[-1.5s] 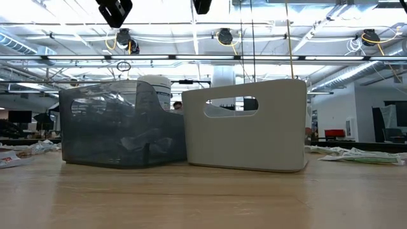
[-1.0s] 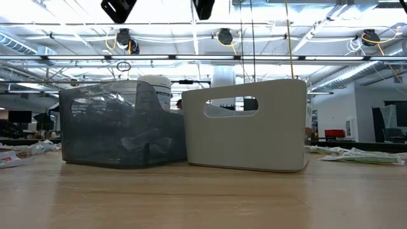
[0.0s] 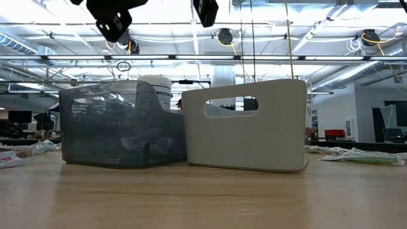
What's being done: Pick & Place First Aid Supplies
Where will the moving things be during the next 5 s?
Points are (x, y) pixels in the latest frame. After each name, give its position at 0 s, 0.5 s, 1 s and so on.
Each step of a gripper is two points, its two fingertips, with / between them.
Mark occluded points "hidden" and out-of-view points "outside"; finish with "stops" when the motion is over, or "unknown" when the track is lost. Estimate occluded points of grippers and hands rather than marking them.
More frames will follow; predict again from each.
white first aid packet: hidden hidden hidden hidden (143, 59) (127, 110) (127, 132) (135, 138) stops
robot's left gripper: outside outside outside outside (144, 61)/(144, 61) (133, 90)/(133, 90) (145, 111)/(147, 110) (148, 69)/(148, 50) outside outside outside
robot's right gripper: outside outside outside outside outside outside outside outside (253, 10)/(251, 32) outside outside

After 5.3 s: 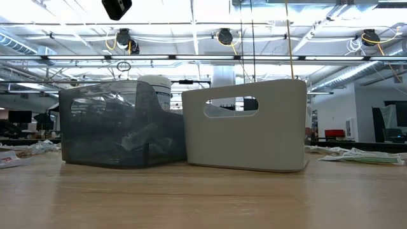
white first aid packet: hidden hidden hidden hidden (301, 22) hidden hidden hidden hidden hidden (163, 52)
robot's left gripper: outside outside outside outside outside outside outside outside outside outside (166, 52)/(166, 52)
robot's right gripper: outside outside outside outside (301, 20)/(301, 20) outside outside outside outside outside outside

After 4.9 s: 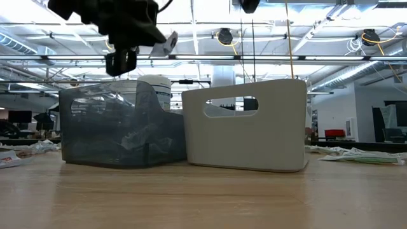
white first aid packet: (164, 45) (158, 81) (147, 112) (146, 130) stops
robot's left gripper: (168, 44)/(168, 44) (157, 80)/(157, 80) (154, 113)/(154, 113) (152, 109)/(167, 97) (181, 29)/outside outside outside outside outside outside outside
robot's right gripper: outside outside outside outside outside/(247, 21) (324, 32)/(342, 63) outside outside outside outside (329, 73)/(330, 73)

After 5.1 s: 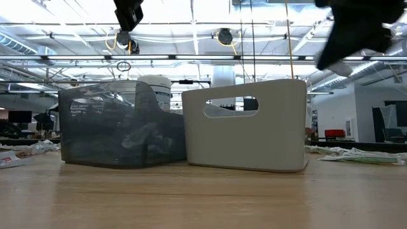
white first aid packet: (333, 64) (264, 18) hidden hidden hidden (173, 39) (153, 74) (146, 103) (146, 130) (146, 135) (146, 135)
robot's left gripper: outside outside (178, 1)/outside (204, 9)/outside outside (179, 45)/(179, 45) (150, 82)/(151, 81) (151, 88)/(167, 66) (149, 83)/(161, 59) (147, 79)/(156, 57) (146, 78)/(154, 55)
robot's right gripper: (316, 66)/(316, 66) (253, 19)/(253, 19) outside outside outside outside outside outside (250, 5)/(252, 28) (347, 10)/(361, 50) outside

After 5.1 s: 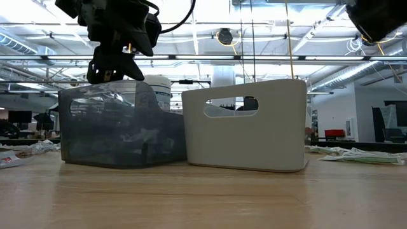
white first aid packet: hidden hidden hidden hidden (315, 48) hidden hidden hidden (198, 7) (183, 42) (164, 86)
robot's left gripper: (146, 78)/(154, 55) (146, 78)/(153, 55) (142, 76)/(149, 52) (143, 76)/(148, 52) (151, 70)/(155, 45) (193, 6)/outside outside outside outside (176, 45)/(176, 45) (141, 85)/(141, 85)
robot's right gripper: outside outside outside (330, 62)/(330, 62) (265, 22)/(265, 22) outside outside outside outside outside outside

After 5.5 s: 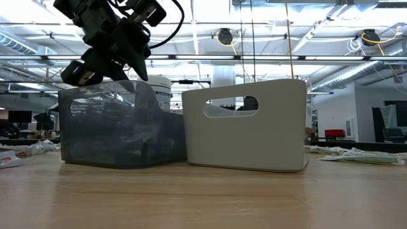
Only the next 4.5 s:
robot's left gripper: (138, 91)/(149, 80) (159, 76)/(173, 51) outside outside (148, 49)/(155, 33) (80, 89)/(92, 83) (69, 98)/(81, 96) (53, 121)/(67, 121) (45, 145)/(58, 147) (50, 149)/(51, 149)
robot's right gripper: outside outside outside outside outside outside outside outside outside/(225, 2) outside/(225, 2)

